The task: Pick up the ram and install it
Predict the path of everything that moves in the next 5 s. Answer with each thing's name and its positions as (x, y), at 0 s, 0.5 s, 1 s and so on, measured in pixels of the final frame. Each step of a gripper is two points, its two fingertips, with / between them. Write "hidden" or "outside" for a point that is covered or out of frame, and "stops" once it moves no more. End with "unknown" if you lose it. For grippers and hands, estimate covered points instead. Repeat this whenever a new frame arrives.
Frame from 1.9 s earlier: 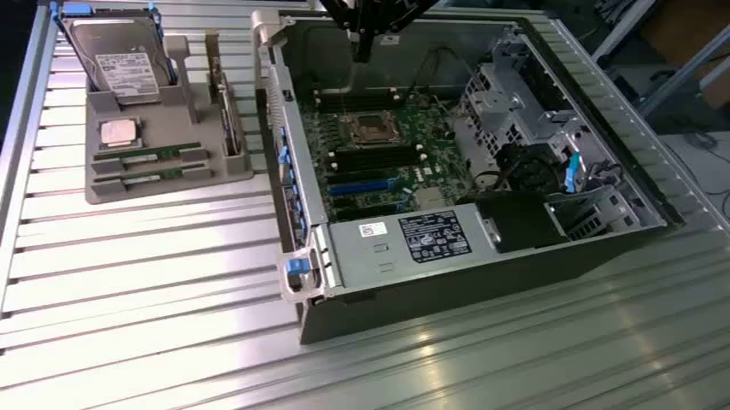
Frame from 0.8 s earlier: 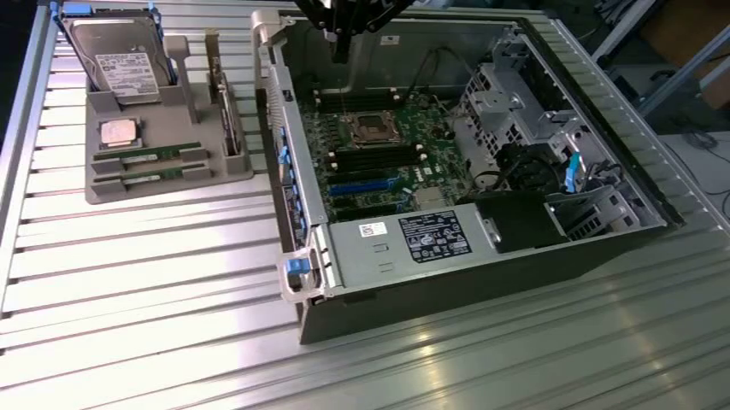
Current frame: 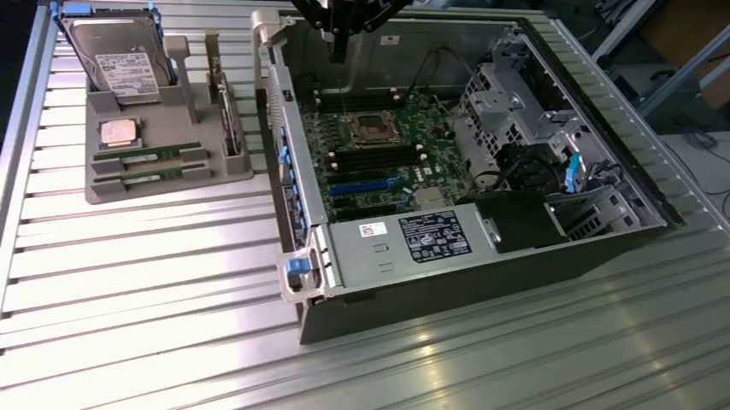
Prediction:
black robot gripper: (334, 63)/(341, 63) (332, 63)/(339, 63) (330, 63)/(336, 63) (327, 63)/(334, 63) (325, 63)/(332, 63) (323, 63)/(330, 63) (319, 63)/(326, 63) (315, 63)/(321, 63) (308, 64)/(315, 64) (302, 64)/(309, 64) (297, 64)/(304, 64)

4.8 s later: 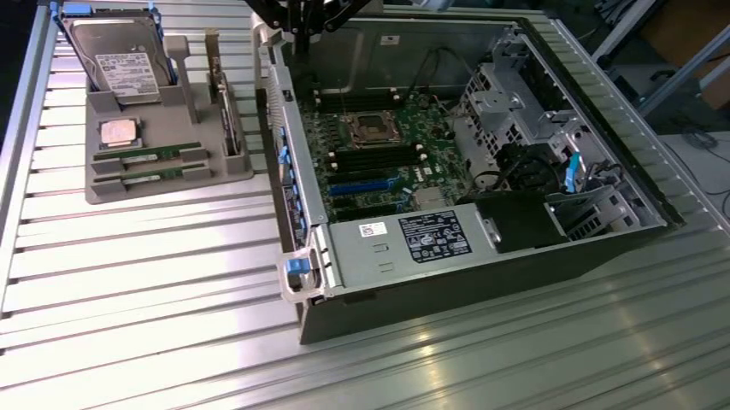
black robot gripper: (299, 64)/(306, 64) (295, 64)/(301, 64) (291, 64)/(297, 64) (287, 64)/(294, 64) (283, 64)/(290, 64) (278, 64)/(285, 64) (274, 65)/(280, 65) (270, 65)/(277, 65) (266, 65)/(273, 65) stops

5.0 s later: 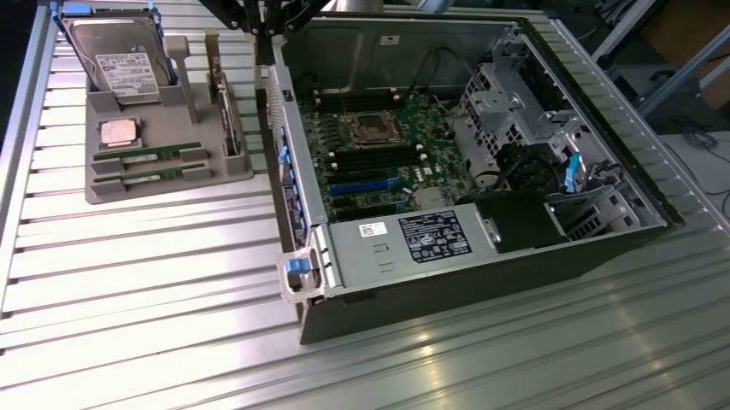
black robot gripper: (262, 65)/(269, 65) (257, 65)/(264, 65) (251, 65)/(258, 65) (244, 65)/(251, 65) (238, 65)/(245, 65) (232, 66)/(239, 66) (225, 66)/(232, 66) (218, 66)/(224, 66) (211, 66)/(217, 66) (204, 67)/(210, 67) (197, 67)/(203, 67)

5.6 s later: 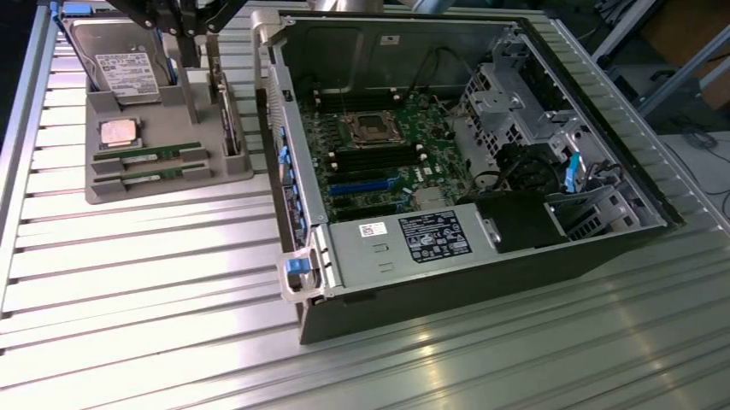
black robot gripper: (188, 67)/(195, 67) (179, 67)/(186, 67) (171, 67)/(177, 67) (163, 67)/(170, 67) (158, 68)/(165, 68) (153, 68)/(159, 68) stops

